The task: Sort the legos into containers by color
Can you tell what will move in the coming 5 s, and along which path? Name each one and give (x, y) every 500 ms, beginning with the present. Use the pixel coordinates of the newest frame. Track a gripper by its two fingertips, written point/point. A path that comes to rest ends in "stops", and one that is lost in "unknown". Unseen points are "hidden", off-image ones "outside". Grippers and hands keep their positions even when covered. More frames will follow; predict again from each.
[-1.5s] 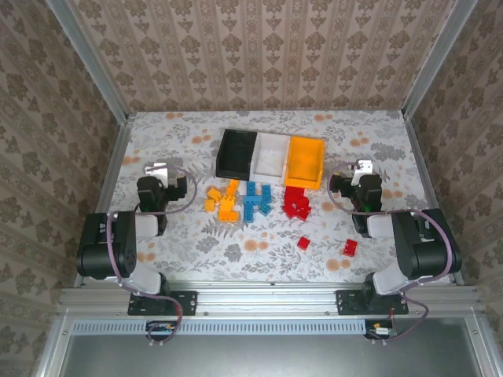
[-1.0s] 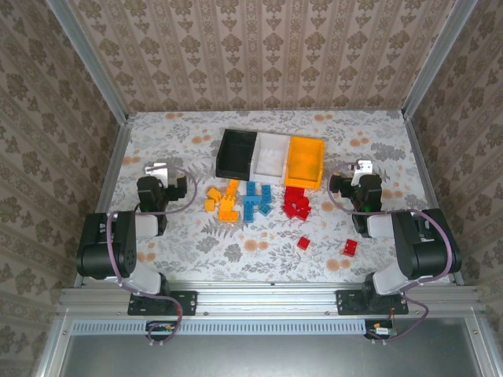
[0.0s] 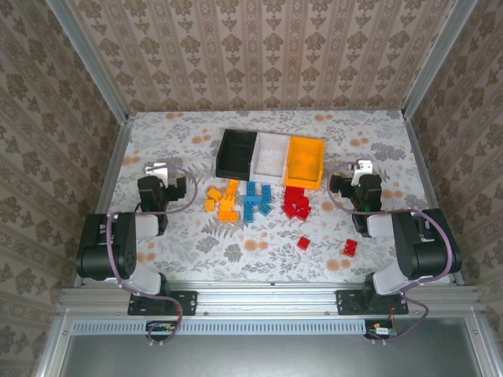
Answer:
red rectangular lego brick: (350, 247) (350, 247) (350, 247) (349, 247) (347, 244) (345, 241) (335, 221) (313, 176) (304, 165) (298, 162) (297, 161)
robot's left gripper: (151, 177)/(178, 177) (139, 161)/(169, 155) (181, 188)/(208, 185) (188, 198)/(214, 196) (189, 198)/(214, 196) (189, 199)/(214, 198) (190, 200)/(215, 198) (196, 203)/(220, 200) (198, 205)/(221, 201) (200, 208)/(222, 202) (202, 206)/(224, 201)
robot's right gripper: (337, 173)/(364, 173) (340, 149)/(367, 155) (338, 198)/(365, 210) (342, 234)/(364, 245) (342, 241)/(358, 249) (343, 240)/(351, 244) (337, 212)/(346, 216) (309, 164)/(318, 167) (292, 162)/(309, 166) (295, 211)/(316, 212) (295, 239)/(315, 240)

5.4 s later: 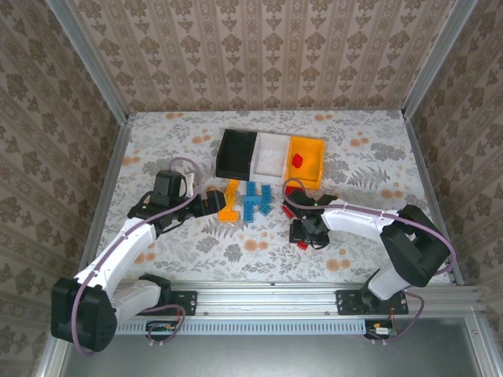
red square lego brick: (303, 243) (307, 244) (303, 189) (297, 171) stops
red lego brick: hidden hidden (303, 213) (303, 213) (303, 212) (303, 212) (303, 211) (307, 208) (305, 176) (304, 171) (303, 172)
robot's right gripper: (296, 239)/(313, 241) (303, 239)/(312, 240) (301, 192)/(309, 194) (294, 163)/(304, 164) (304, 182)/(321, 184) (301, 211)/(317, 212) (299, 211)/(311, 212) (303, 210)/(309, 211) (304, 174)/(310, 175) (298, 165)/(312, 168) (294, 202)/(312, 203)

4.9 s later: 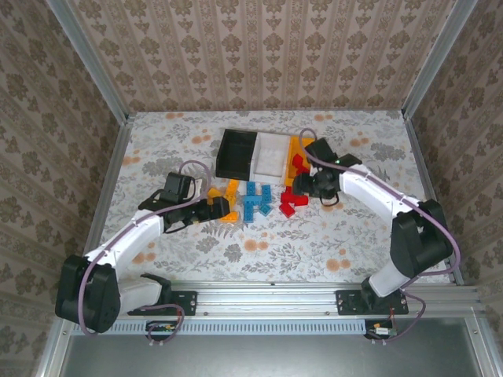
red lego brick: (287, 210) (287, 210) (287, 210) (286, 210) (286, 210) (292, 204) (297, 188) (302, 171) stops
robot's left gripper: (205, 215)/(227, 209) (205, 213)/(227, 208) (205, 214)/(227, 208) (203, 215)/(225, 209) (200, 212)/(222, 206) (201, 212)/(223, 206) (204, 213)/(225, 206) (204, 214)/(226, 207) (205, 214)/(226, 207) (205, 208)/(226, 201) (206, 202)/(227, 196)
robot's right gripper: (297, 191)/(315, 193) (286, 214)/(303, 213) (280, 212)/(297, 211) (278, 209)/(291, 208) (281, 211)/(290, 209) (287, 204)/(296, 203) (303, 158)/(311, 159) (301, 164)/(309, 165) (297, 163)/(312, 164) (304, 163)/(324, 165) (295, 206)/(317, 206)

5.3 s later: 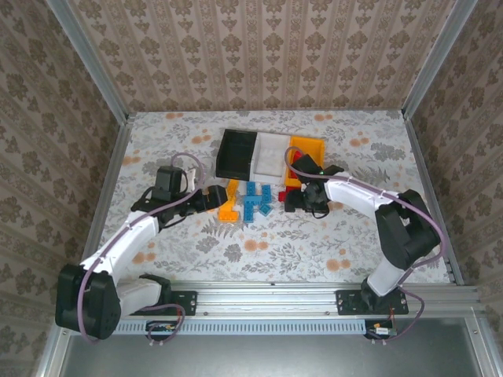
red lego brick: hidden hidden (301, 201) (305, 198) (303, 176) (302, 154) hidden hidden (299, 149) stops
robot's left gripper: (206, 202)/(226, 196) (202, 206)/(221, 198) (200, 208)/(220, 199) (200, 207)/(220, 199) (201, 209)/(220, 201) (200, 211)/(220, 203) (200, 212)/(220, 204) (198, 215)/(218, 207) (200, 207)/(218, 205) (201, 205)/(217, 205) (205, 207)/(213, 208)
robot's right gripper: (291, 208)/(312, 209) (289, 203)/(308, 204) (295, 200)/(309, 201) (302, 200)/(314, 201) (308, 155)/(320, 157) (300, 154)/(311, 156) (298, 156)/(311, 158) (297, 159)/(316, 162) (301, 171)/(321, 176) (301, 180)/(320, 185) (299, 182)/(318, 188)

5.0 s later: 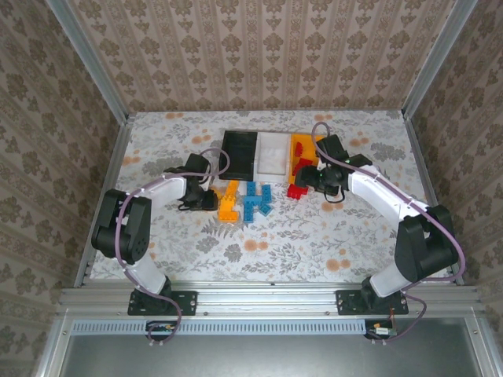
small yellow lego brick: hidden hidden (227, 146) (234, 155) (241, 164) (244, 168) stops
robot's left gripper: (205, 207)/(213, 207) (200, 205)/(207, 204) (210, 162)/(215, 159) (234, 157)/(240, 156) (233, 163)/(244, 161) (225, 169)/(239, 167) (209, 191)/(224, 187) (204, 196)/(218, 191) (200, 198)/(214, 192) stops
robot's right gripper: (299, 183)/(318, 188) (296, 184)/(315, 189) (294, 199)/(313, 205) (292, 205)/(311, 210) (288, 210)/(307, 214) (268, 213)/(287, 214) (258, 213)/(275, 209) (260, 214)/(275, 208) (258, 212)/(270, 208) (265, 215)/(273, 213) (260, 193)/(269, 192)

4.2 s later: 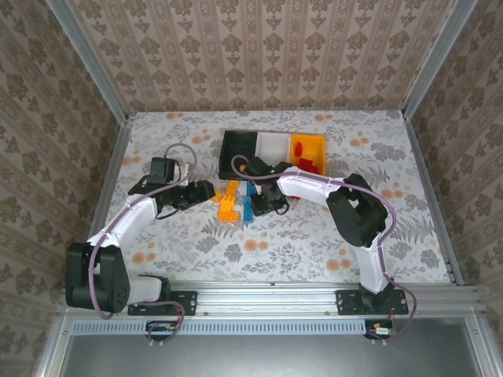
robot's left gripper: (200, 199)/(214, 193) (200, 200)/(215, 194) (199, 201)/(214, 194) (196, 204)/(213, 198) (207, 214)/(224, 209) (228, 216)/(246, 218) (242, 212)/(257, 216) (240, 215)/(254, 220) (245, 216)/(253, 220) (244, 214)/(251, 216) (255, 161)/(262, 162)
robot's right gripper: (259, 212)/(269, 208) (267, 215)/(276, 213) (248, 171)/(258, 170) (259, 160)/(268, 161) (265, 164)/(278, 164) (275, 176)/(292, 177) (295, 205)/(312, 207) (294, 204)/(311, 206) (294, 206)/(311, 208) (292, 204)/(309, 206) (294, 209)/(310, 212)

